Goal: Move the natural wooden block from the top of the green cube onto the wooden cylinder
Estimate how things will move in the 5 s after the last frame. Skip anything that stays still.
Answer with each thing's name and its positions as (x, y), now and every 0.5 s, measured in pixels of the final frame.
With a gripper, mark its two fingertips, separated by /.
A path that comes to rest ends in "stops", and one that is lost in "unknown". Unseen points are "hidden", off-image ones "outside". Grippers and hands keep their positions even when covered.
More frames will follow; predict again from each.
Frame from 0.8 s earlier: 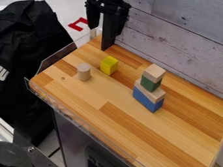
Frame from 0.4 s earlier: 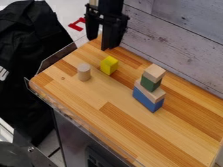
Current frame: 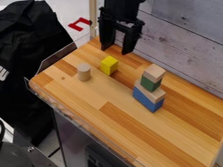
natural wooden square block: (154, 73) (154, 73) (154, 73) (154, 73) (154, 73) (154, 73) (149, 71) (136, 64) (122, 58) (110, 59) (97, 60)
black robot gripper: (105, 43)/(125, 53) (119, 43)/(141, 57) (128, 54)/(150, 68) (132, 61)/(155, 75) (135, 65)/(156, 78) (137, 69)/(158, 81) (134, 70)/(154, 80) (123, 65)/(142, 73) (111, 61)/(130, 67) (99, 62)/(117, 67) (87, 63)/(105, 66)

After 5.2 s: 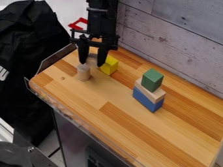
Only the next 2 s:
natural wooden square block: (92, 60) (84, 61) (78, 66) (79, 66) (80, 67)
black robot gripper: (83, 63)/(100, 66) (74, 64)/(91, 66) (68, 68)/(86, 71) (67, 66)/(89, 69) (66, 64)/(91, 68)

